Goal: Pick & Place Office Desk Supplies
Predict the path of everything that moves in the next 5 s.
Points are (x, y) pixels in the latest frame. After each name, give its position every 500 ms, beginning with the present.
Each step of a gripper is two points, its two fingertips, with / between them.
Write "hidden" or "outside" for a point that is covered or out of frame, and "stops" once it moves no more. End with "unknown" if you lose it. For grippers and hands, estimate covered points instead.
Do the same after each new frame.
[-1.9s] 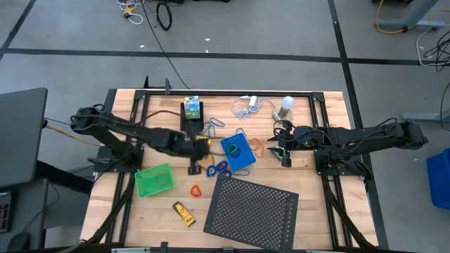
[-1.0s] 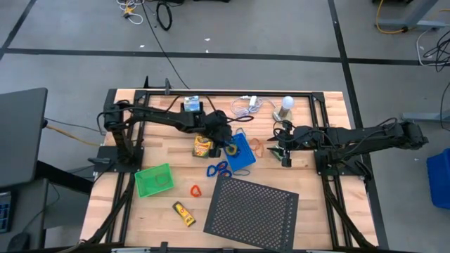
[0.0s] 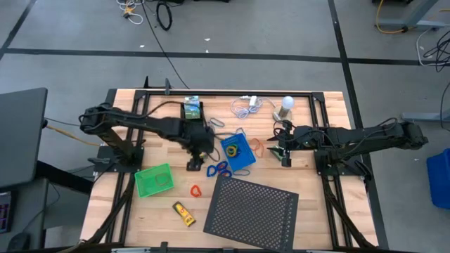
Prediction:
red-orange hair tie: (196, 191) (196, 191) (196, 191) (196, 191) (197, 191) (198, 188) (198, 187) (210, 171) (223, 156) (231, 149) (231, 150)
robot's left gripper: (206, 152)/(204, 164) (205, 163)/(203, 175) (195, 170)/(193, 182) (199, 177)/(196, 188) (199, 180)/(196, 191) (198, 184)/(197, 187) (198, 182)/(198, 183) (204, 165)/(204, 166) (223, 148)/(223, 148) (231, 145)/(231, 145) (232, 140)/(232, 145)
robot's right gripper: (267, 148)/(267, 140) (267, 148)/(267, 140) (266, 146)/(267, 139) (266, 146)/(267, 138) (266, 146)/(267, 138) (266, 145)/(267, 138) (266, 145)/(267, 138) (266, 145)/(267, 137) (265, 145)/(266, 137) (264, 143)/(265, 135) (264, 139)/(266, 131)

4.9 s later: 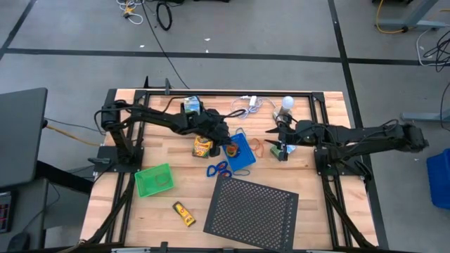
orange rubber band: (259, 149) (259, 149) (259, 149) (259, 149) (259, 149) (259, 149) (258, 148) (258, 146) (247, 131) (237, 119) (236, 120)
robot's left gripper: (232, 140)/(232, 144) (234, 133)/(232, 146) (228, 118)/(228, 132) (220, 109)/(220, 122) (215, 102)/(216, 115) (215, 103)/(216, 116) (215, 103)/(216, 115) (215, 104)/(216, 116) (222, 108)/(221, 121) (233, 114)/(232, 128) (235, 108)/(237, 120)
robot's right gripper: (264, 139)/(265, 131) (264, 140)/(266, 130) (262, 145)/(261, 136) (261, 148)/(260, 140) (260, 149)/(260, 141) (262, 149)/(262, 144) (262, 145)/(262, 145) (260, 144)/(260, 144) (247, 126)/(247, 126) (239, 112)/(239, 112) (236, 114)/(236, 114)

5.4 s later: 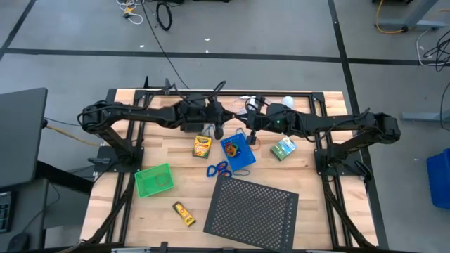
orange rubber band: (236, 120) (224, 119) (187, 138) (169, 174) hidden hidden (160, 176) stops
robot's left gripper: (236, 114)/(236, 115) (225, 116)/(225, 116) (183, 136)/(183, 136) (165, 175)/(165, 175) (162, 182)/(162, 186) (157, 174)/(160, 186) (174, 165)/(177, 178) (204, 132)/(207, 145) (212, 122)/(212, 134) (218, 120)/(217, 132) (218, 121)/(217, 129)
robot's right gripper: (235, 116)/(235, 116) (234, 128)/(235, 117) (241, 143)/(241, 131) (243, 146)/(242, 135) (243, 147)/(242, 135) (243, 147)/(243, 136) (243, 147)/(243, 135) (243, 144)/(243, 132) (246, 138)/(246, 126) stops

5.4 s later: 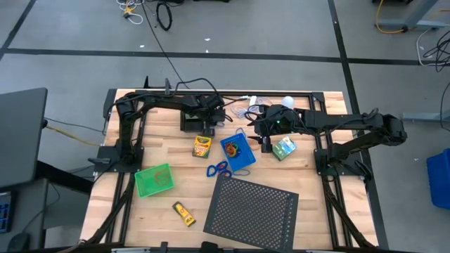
gray-blue rubber band: (217, 122) (217, 122) (217, 122) (218, 121) (223, 118) (227, 115) (209, 127) (182, 153) hidden hidden hidden
robot's left gripper: (218, 122)/(218, 123) (218, 121)/(218, 124) (217, 119)/(216, 127) (217, 122)/(217, 123) (219, 117)/(219, 117) (231, 115)/(231, 115) (208, 128)/(208, 128) (178, 157)/(178, 157) (160, 179)/(160, 179) (157, 183)/(157, 187) (171, 172)/(173, 183)

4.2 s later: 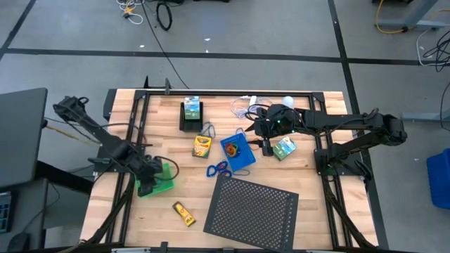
orange rubber band: (160, 176) hidden hidden hidden hidden (174, 169) stops
green plastic basket: (154, 180) (154, 180) (166, 174) stops
robot's left gripper: (156, 185)/(156, 185) (158, 179)/(159, 187) (186, 156)/(189, 167) (203, 131)/(207, 141) (211, 120)/(217, 128) (215, 121)/(221, 129) (212, 126)/(219, 132) (211, 133)/(216, 139) (212, 135)/(215, 138) (217, 131)/(217, 131) (214, 127)/(214, 127)

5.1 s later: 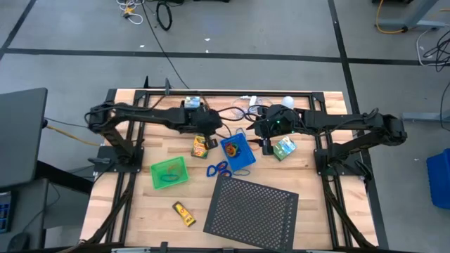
blue rubber band: hidden hidden (184, 162) (175, 170) (169, 176) (167, 181) stops
robot's left gripper: (216, 127)/(216, 127) (209, 134)/(209, 134) (184, 160)/(184, 160) (167, 180)/(167, 180) (167, 178)/(167, 185) (189, 154)/(192, 163) (202, 131)/(207, 138) (207, 121)/(213, 129) (209, 122)/(215, 130) (206, 127)/(211, 134) (206, 128)/(210, 132)

